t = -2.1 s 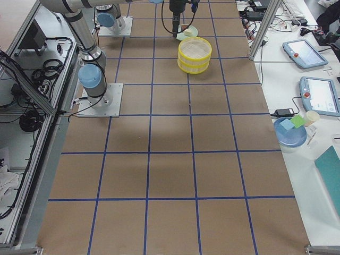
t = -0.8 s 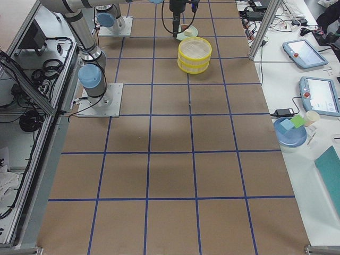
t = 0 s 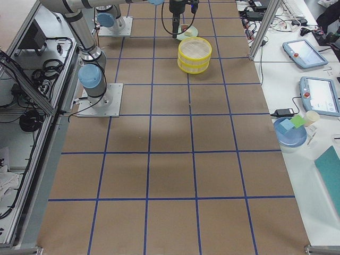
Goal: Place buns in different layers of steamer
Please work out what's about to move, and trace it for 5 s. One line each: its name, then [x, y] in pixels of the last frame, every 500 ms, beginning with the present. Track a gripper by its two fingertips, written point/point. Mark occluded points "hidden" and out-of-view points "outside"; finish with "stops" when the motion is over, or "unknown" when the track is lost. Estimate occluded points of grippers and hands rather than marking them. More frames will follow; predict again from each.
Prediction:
robot's left gripper: outside outside outside [181, 1]/[177, 7] [185, 9]/[179, 13] [189, 16]/[183, 20] [190, 24]/[184, 27] [190, 27]/[185, 30] [192, 29]/[187, 33] stops
robot's right gripper: [175, 28]/[175, 38] [175, 29]/[175, 39] [175, 29]/[175, 39] [175, 29]/[175, 39] [175, 29]/[175, 39] [175, 29]/[175, 39] [184, 38]/[183, 48] [198, 51]/[196, 61] [198, 55]/[197, 64] [196, 58]/[196, 64] [193, 58]/[193, 59]

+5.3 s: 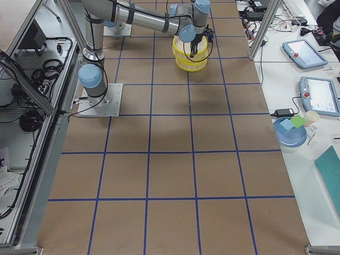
yellow upper steamer layer: [190, 47] [182, 41] [176, 36] [175, 35] [176, 36] [177, 37] [179, 39] [184, 42] [190, 45] [192, 47] [192, 47]
white bun: hidden hidden hidden [200, 38] [200, 42] [200, 47] [200, 50] hidden hidden hidden hidden
robot's left gripper: [191, 31]/[188, 33] [194, 27]/[193, 27] [200, 29]/[200, 29] [200, 39]/[199, 40] [197, 41]/[195, 43] [197, 32]/[193, 38] [198, 18]/[196, 25] [191, 13]/[194, 20] [185, 20]/[190, 26] [183, 23]/[188, 30] [182, 26]/[187, 33]
robot's right gripper: [191, 57]/[192, 58] [186, 53]/[186, 54] [179, 46]/[180, 47] [179, 46]/[179, 47] [178, 45]/[179, 46] [178, 46]/[179, 47] [180, 50]/[180, 51] [187, 56]/[187, 57] [191, 54]/[191, 55] [192, 55]/[192, 56] [192, 57]/[192, 58]

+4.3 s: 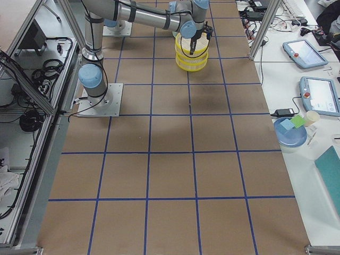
robot's left gripper: [183, 22]/[188, 29] [182, 25]/[187, 32] [182, 26]/[187, 33] [183, 28]/[186, 34] [186, 30]/[187, 31] [193, 25]/[193, 26] [194, 22]/[195, 22] [192, 18]/[193, 19] [191, 18]/[191, 18] [189, 22]/[189, 23] [190, 31]/[191, 32]
robot's right gripper: [191, 54]/[191, 55] [192, 57]/[192, 58] [192, 57]/[192, 58] [193, 58]/[192, 58] [192, 58]/[192, 59] [194, 58]/[194, 59] [194, 59]/[194, 60] [194, 60]/[194, 60] [196, 52]/[195, 57] [191, 33]/[190, 43] [177, 27]/[177, 37]

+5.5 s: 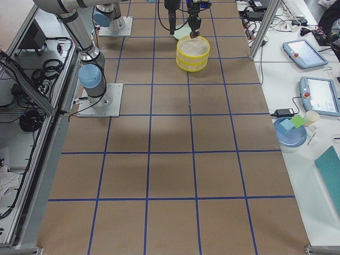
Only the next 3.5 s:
brown bun: [194, 35] [197, 40] [199, 46] [201, 51] stops
robot's left gripper: [193, 36]/[196, 37] [192, 35]/[198, 36] [191, 35]/[198, 36] [192, 29]/[197, 32] [190, 13]/[192, 19] outside/[187, 4] outside outside
robot's right gripper: [172, 25]/[172, 35] [170, 26]/[170, 36] [170, 26]/[170, 36] [170, 26]/[170, 36] [170, 26]/[171, 36] [176, 23]/[177, 33] stops

